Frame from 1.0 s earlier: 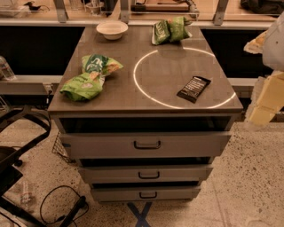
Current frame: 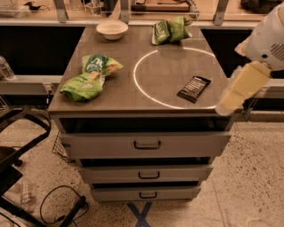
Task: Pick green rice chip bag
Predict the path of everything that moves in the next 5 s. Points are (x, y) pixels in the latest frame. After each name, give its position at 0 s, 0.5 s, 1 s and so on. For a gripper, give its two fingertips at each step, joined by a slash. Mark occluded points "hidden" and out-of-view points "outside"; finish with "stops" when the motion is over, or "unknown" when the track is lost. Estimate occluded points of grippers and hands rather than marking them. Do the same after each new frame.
robot gripper: (220, 112)/(235, 50) (191, 95)/(223, 49) (174, 81)/(197, 44) (166, 73)/(182, 40) (162, 72)/(181, 39) (137, 57)/(185, 38) (112, 48)/(175, 37) (95, 57)/(157, 54) (80, 64)/(141, 65) (78, 65)/(138, 67) (71, 73)/(127, 74)

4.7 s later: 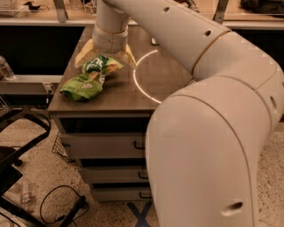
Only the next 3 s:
green rice chip bag: (90, 78) (86, 80) (85, 80) (85, 80) (85, 80) (98, 67) (114, 46)
robot gripper: (76, 67)/(135, 69) (69, 76)/(123, 76) (69, 80)/(112, 79) (73, 80)/(103, 79) (77, 80)/(94, 79) (90, 67)/(104, 66) (107, 45)/(121, 47)

